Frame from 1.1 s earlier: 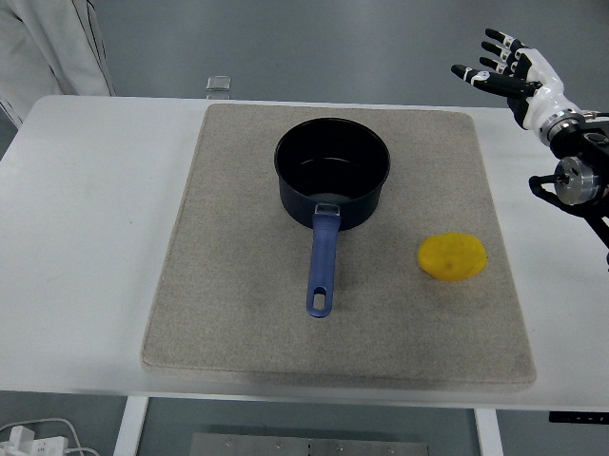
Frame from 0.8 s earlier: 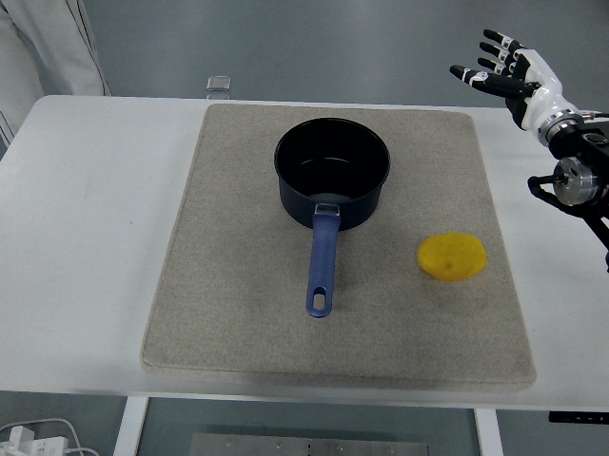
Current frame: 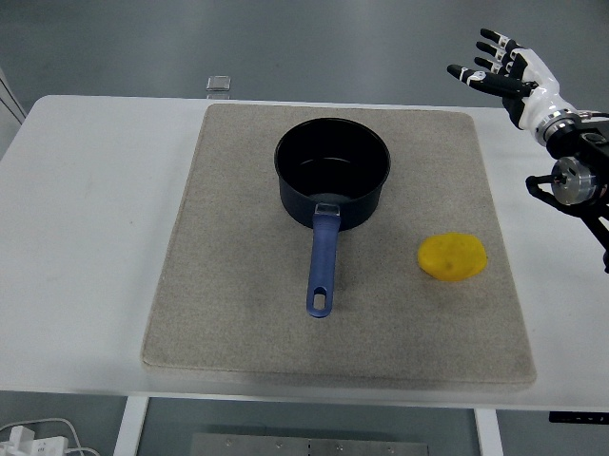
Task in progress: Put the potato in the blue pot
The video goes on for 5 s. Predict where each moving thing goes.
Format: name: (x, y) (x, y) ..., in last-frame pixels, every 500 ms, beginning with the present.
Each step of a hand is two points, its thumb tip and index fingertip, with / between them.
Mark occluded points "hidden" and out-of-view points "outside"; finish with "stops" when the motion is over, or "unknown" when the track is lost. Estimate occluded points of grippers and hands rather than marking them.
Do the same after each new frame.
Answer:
yellow potato: (452, 256) (452, 256) (452, 256) (452, 256) (452, 256) (452, 256) (452, 256) (451, 254) (449, 250) (476, 205) (522, 129)
five-fingered robot hand: (448, 68)/(481, 31) (443, 73)/(473, 37) (460, 67)/(498, 24) (448, 104)/(471, 38) (481, 202)/(475, 126) (473, 260)/(457, 188) (455, 279)/(438, 215) (449, 281)/(431, 226) (442, 277)/(424, 230) (466, 234)/(450, 184) (509, 161)/(496, 107)

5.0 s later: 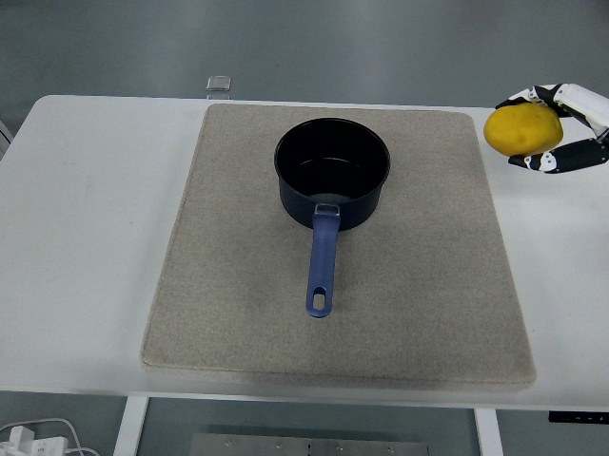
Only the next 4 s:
yellow potato: (522, 129) (452, 88) (337, 105) (328, 140) (326, 141) (326, 136) (304, 163) (322, 165) (346, 173)
five-fingered robot hand: (509, 161)/(496, 107) (440, 120)/(424, 65) (329, 136)/(310, 86) (321, 167)/(303, 121) (318, 167)/(302, 119) (320, 163)/(302, 104) (332, 157)/(319, 84) (388, 119)/(394, 53) (448, 84)/(477, 30)

